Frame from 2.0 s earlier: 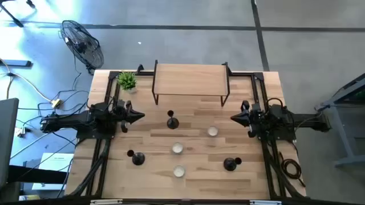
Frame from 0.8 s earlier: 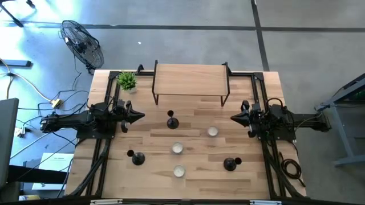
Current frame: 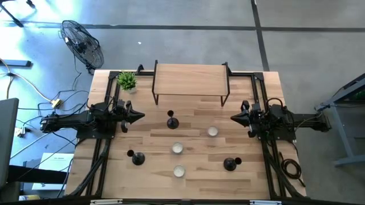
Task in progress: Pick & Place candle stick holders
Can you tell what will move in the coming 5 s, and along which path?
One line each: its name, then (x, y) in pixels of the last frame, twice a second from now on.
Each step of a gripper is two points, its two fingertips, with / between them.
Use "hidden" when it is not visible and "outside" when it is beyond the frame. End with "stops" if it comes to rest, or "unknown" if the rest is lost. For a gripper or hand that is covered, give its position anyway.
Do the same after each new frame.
robot's left gripper: (145, 116)/(145, 116) (145, 112)/(145, 112) (145, 113)/(145, 113) (141, 109)/(141, 109) (135, 95)/(135, 95) (133, 85)/(133, 85) (138, 84)/(138, 86) stops
robot's right gripper: (230, 118)/(230, 118) (230, 118)/(230, 118) (230, 117)/(230, 117) (233, 107)/(233, 107) (235, 105)/(235, 104) (241, 102)/(241, 99) (243, 100)/(241, 93) (242, 97)/(242, 88) (231, 96)/(233, 85) (219, 103)/(219, 92) (220, 107)/(222, 97)

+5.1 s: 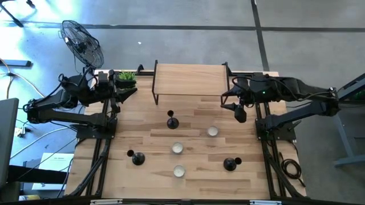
robot's left gripper: (138, 82)/(139, 89) (143, 84)/(144, 91) (146, 86)/(147, 92) (146, 86)/(147, 93) (146, 87)/(147, 93) (145, 85)/(147, 92) (145, 85)/(147, 91) (146, 88)/(147, 94) (146, 90)/(148, 96) (146, 95)/(147, 102) (146, 98)/(147, 104)
robot's right gripper: (220, 106)/(221, 96) (220, 107)/(221, 97) (220, 100)/(223, 90) (220, 100)/(224, 89) (220, 105)/(223, 94) (216, 114)/(220, 103) (217, 103)/(225, 96) (220, 114)/(228, 107) (214, 121)/(223, 114) (208, 124)/(217, 117) (210, 126)/(219, 119)

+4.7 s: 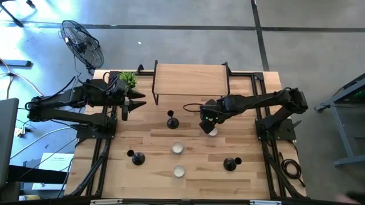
robot's right gripper: (208, 124)/(217, 117) (210, 127)/(219, 120) (208, 130)/(217, 123) (206, 131)/(215, 125) (207, 130)/(215, 124) (207, 131)/(215, 124) (207, 132)/(215, 125) (207, 135)/(214, 128) (207, 136)/(215, 130) stops

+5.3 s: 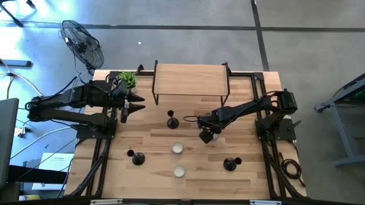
white candle in glass cup: (214, 135) (214, 136) (218, 134) (216, 123) (215, 105) (218, 93) (222, 80) (222, 75) (221, 71) (220, 68) (218, 73)
robot's left gripper: (146, 100)/(146, 107) (146, 100)/(146, 107) (146, 100)/(146, 107) (146, 100)/(146, 106) (146, 100)/(146, 106) (146, 100)/(146, 106) (149, 100)/(151, 106) (157, 104)/(159, 109) stops
robot's right gripper: (209, 138)/(216, 131) (210, 139)/(216, 133) (212, 137)/(219, 131) (210, 126)/(216, 121) (213, 98)/(220, 92) (224, 83)/(232, 77) (216, 84)/(223, 77) (216, 72)/(223, 66) (209, 72)/(216, 67) (212, 70)/(219, 65) (212, 73)/(219, 69)

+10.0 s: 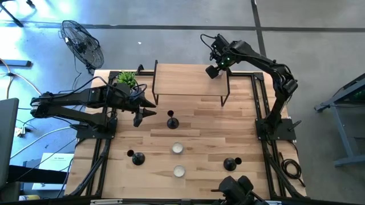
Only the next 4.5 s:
robot's right gripper: (212, 73)/(220, 68) (212, 73)/(220, 68) (211, 73)/(219, 68) (210, 71)/(218, 66) (203, 71)/(210, 67) (196, 72)/(200, 69) (189, 63)/(194, 66) (190, 57)/(197, 60) (181, 72)/(183, 64) (206, 77)/(213, 64)

